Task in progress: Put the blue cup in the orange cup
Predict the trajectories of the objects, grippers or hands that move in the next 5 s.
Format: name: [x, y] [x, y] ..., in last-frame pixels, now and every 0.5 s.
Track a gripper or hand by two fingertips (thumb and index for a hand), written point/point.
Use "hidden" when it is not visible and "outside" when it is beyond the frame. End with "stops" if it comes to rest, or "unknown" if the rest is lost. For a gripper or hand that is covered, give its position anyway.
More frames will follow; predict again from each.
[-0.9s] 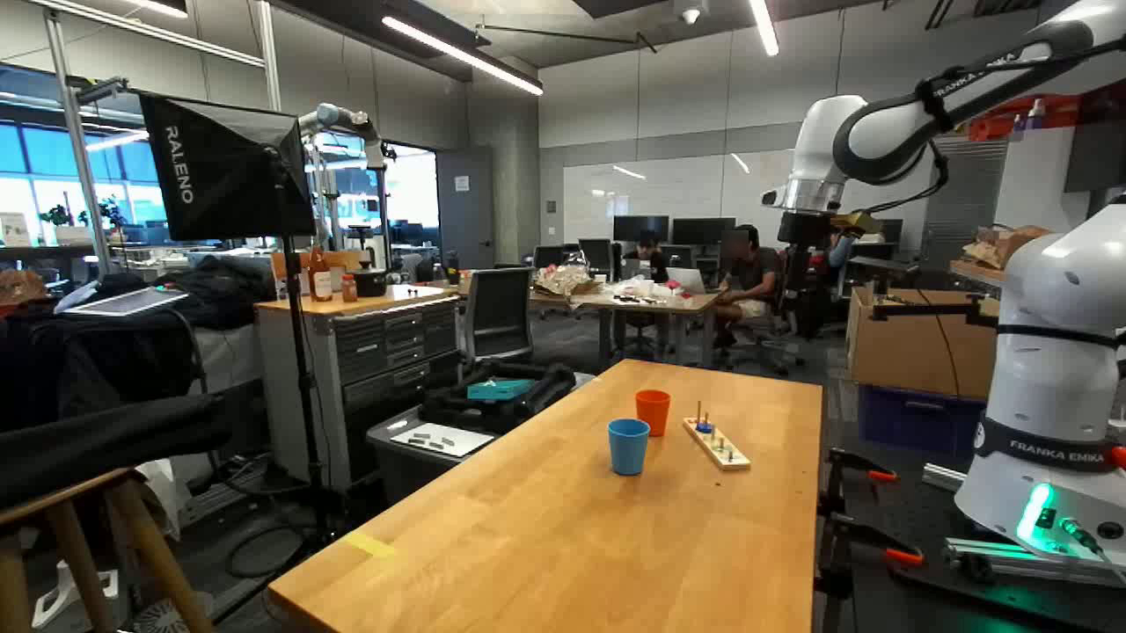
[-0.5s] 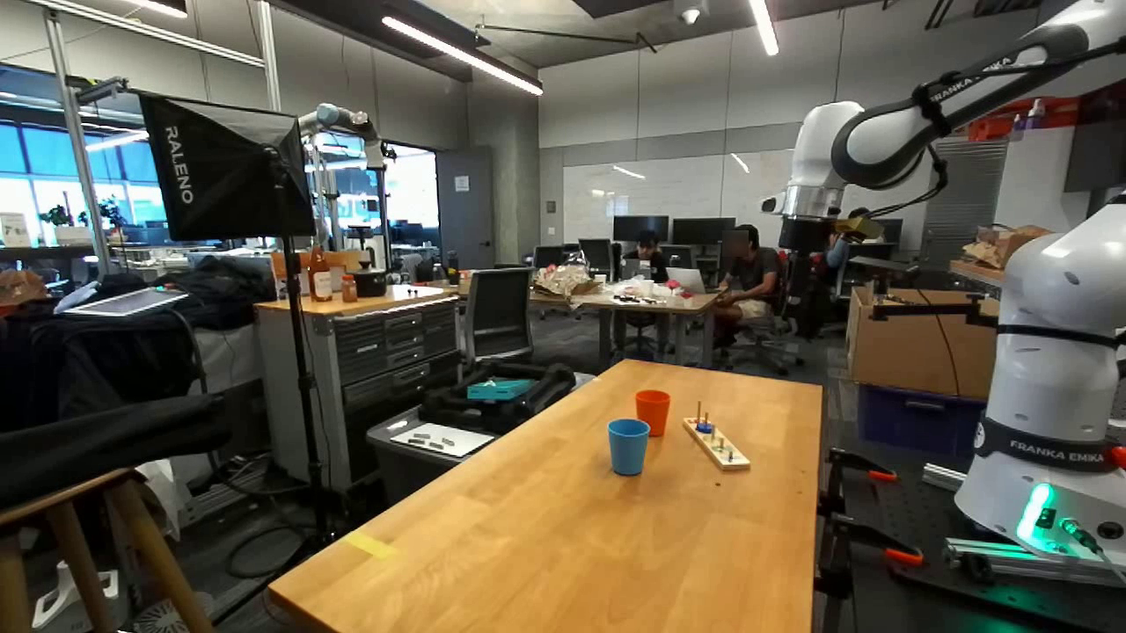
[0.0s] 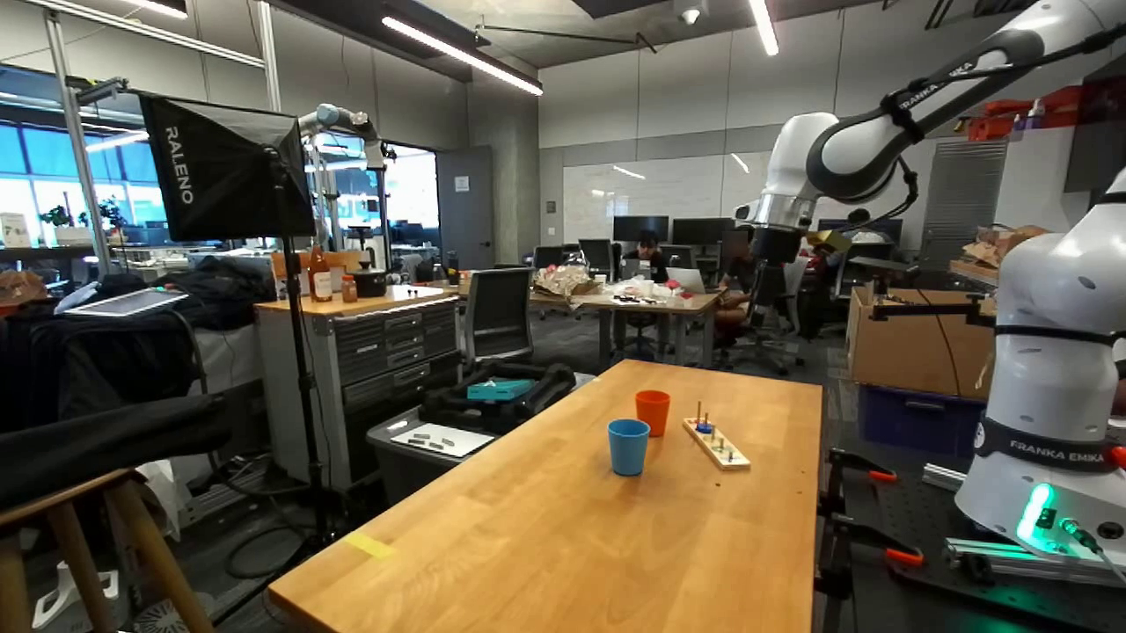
blue cup: [628, 447] [628, 447] [628, 447] [628, 447] [628, 447] [622, 442] [625, 419] [633, 387] [641, 356] [658, 370] [654, 385]
human hand: outside [938, 313]/[927, 320] [924, 314]/[914, 321] [916, 317]/[906, 323] [921, 322]/[910, 328] [930, 302]/[920, 307] outside outside outside [969, 324]/[959, 329] [963, 322]/[953, 327]
gripper: [752, 318]/[756, 326] [697, 373]/[699, 385] [642, 416]/[640, 434] [616, 426]/[609, 446] [624, 449]/[621, 464] [621, 455]/[621, 457] [604, 433]/[603, 434] [607, 380]/[606, 381] [635, 364]/[635, 365] [656, 381]/[656, 382] [652, 390]/[651, 391]

